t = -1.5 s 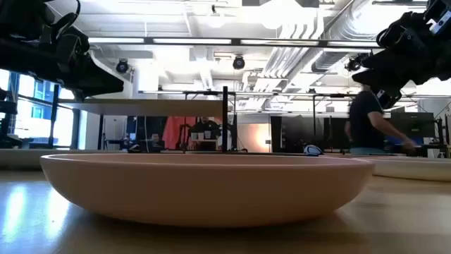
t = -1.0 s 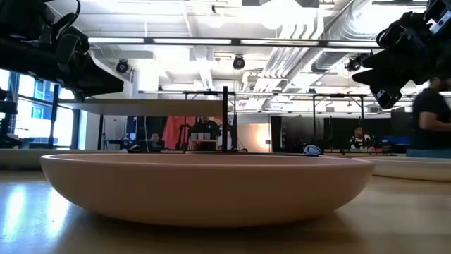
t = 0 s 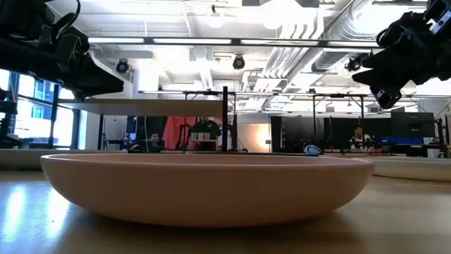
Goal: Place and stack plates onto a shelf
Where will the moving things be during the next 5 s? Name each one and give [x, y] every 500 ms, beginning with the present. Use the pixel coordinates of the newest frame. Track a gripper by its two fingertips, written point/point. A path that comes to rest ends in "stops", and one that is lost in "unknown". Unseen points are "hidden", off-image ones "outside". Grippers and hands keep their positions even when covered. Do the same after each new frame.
robot's right gripper: [360, 67]/[353, 78] [360, 67]/[353, 78] [360, 67]/[353, 78] [360, 67]/[353, 78] [360, 67]/[353, 78] [359, 65]/[353, 78] [347, 70]/[345, 83] [346, 10]/[342, 23] outside outside/[296, 4] [285, 41]/[282, 48]

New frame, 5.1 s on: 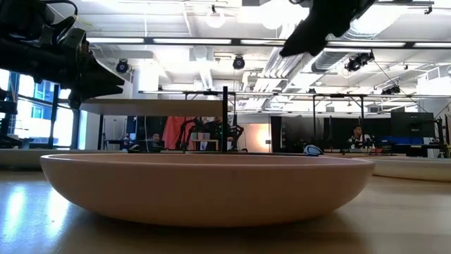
black plate: [256, 164] [256, 164] [256, 164] [256, 164] [256, 164] [256, 164] [256, 159] [253, 145] [235, 110] [205, 59] [193, 28]
robot's right gripper: [285, 49]/[281, 57] [268, 97]/[266, 102] [266, 124]/[263, 127] [273, 149]/[268, 149] [280, 157]/[275, 155] [282, 171]/[277, 168] [279, 169]/[279, 169] [260, 135]/[260, 135] [229, 83]/[229, 83] [189, 8]/[189, 8] outside

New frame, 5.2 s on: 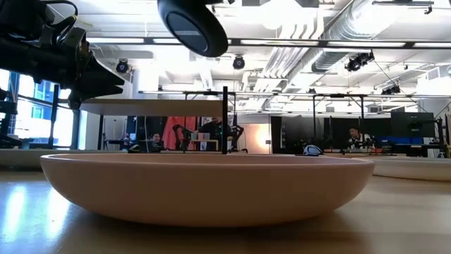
black plate: [192, 22] [187, 37] [182, 60] [186, 84] [189, 91] [188, 93] stops
robot's left gripper: [124, 90]/[125, 84] [124, 90]/[125, 84] [124, 91]/[125, 84] [124, 91]/[125, 84] [124, 91]/[125, 84] [124, 91]/[125, 84] [124, 91]/[125, 84] [124, 90]/[125, 82] [123, 87]/[124, 78] [121, 46]/[119, 34] [118, 35]/[118, 24]
robot's right gripper: [186, 5]/[186, 5] [191, 24]/[191, 24] [186, 57]/[186, 57] [191, 83]/[191, 83] [198, 92]/[198, 92] [198, 92]/[198, 92] [199, 89]/[197, 87] [197, 78]/[196, 76] [192, 61]/[192, 60] [187, 45]/[188, 44] [179, 0]/[183, 2]

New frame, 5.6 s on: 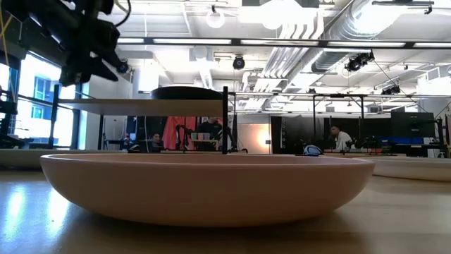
grey-green plate: [54, 159] [54, 159] [54, 159] [54, 159] [52, 158] [51, 154] [51, 134] [60, 107] [84, 66] [129, 40] [156, 40]
robot's left gripper: [119, 81]/[122, 71] [110, 116]/[115, 109] [99, 141]/[105, 137] [90, 153]/[95, 150] [84, 166]/[89, 165] [77, 166]/[78, 165] [60, 123]/[60, 123] [64, 71]/[64, 71] [78, 16]/[78, 16] [124, 14]/[124, 14] [152, 32]/[152, 32]

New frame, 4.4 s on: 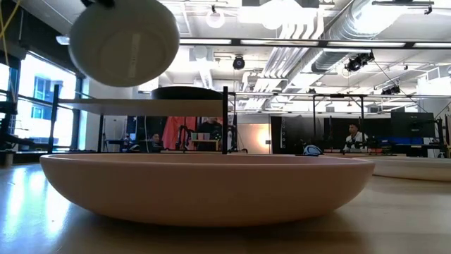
grey-green plate: [124, 40] [151, 40] [175, 45] [184, 69] [188, 81] [189, 86] [188, 89] stops
robot's left gripper: [117, 9]/[117, 9] [145, 31]/[145, 31] [166, 45]/[166, 45] [178, 62]/[178, 62] [178, 79]/[178, 79] [174, 82]/[174, 82] [175, 82]/[173, 82] [178, 68]/[177, 68] [145, 69]/[143, 68] [142, 62]/[140, 60] [137, 52]/[135, 49]
robot's right gripper: outside outside outside [211, 7]/[216, 7] [214, 12]/[219, 12] [215, 14]/[220, 14] [217, 17]/[221, 16] [215, 18]/[220, 18] [219, 24]/[224, 26] [267, 38]/[275, 41] [348, 59]/[361, 64]

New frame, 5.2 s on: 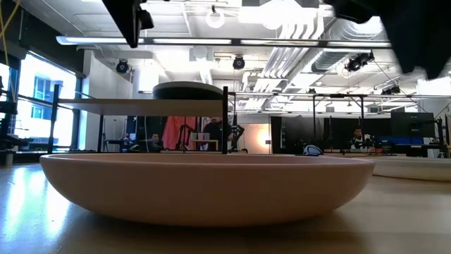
light blue plate: hidden hidden hidden [450, 150] [449, 112] [400, 62] [315, 60] [275, 64] [240, 65] [207, 48] [190, 58]
robot's left gripper: [134, 48]/[132, 45] [132, 37]/[129, 34] [130, 35]/[127, 32] [130, 35]/[127, 32] [130, 35]/[127, 32] [130, 36]/[127, 33] [131, 53]/[131, 51] [123, 61]/[124, 59] [101, 63]/[102, 62] [93, 65]/[96, 64] [96, 66]/[99, 65]
robot's right gripper: [413, 74]/[430, 77] outside outside outside outside [347, 27]/[347, 27] [277, 36]/[277, 36] [258, 52]/[258, 52] [235, 58]/[235, 58] [215, 43]/[215, 43] [208, 56]/[208, 56]

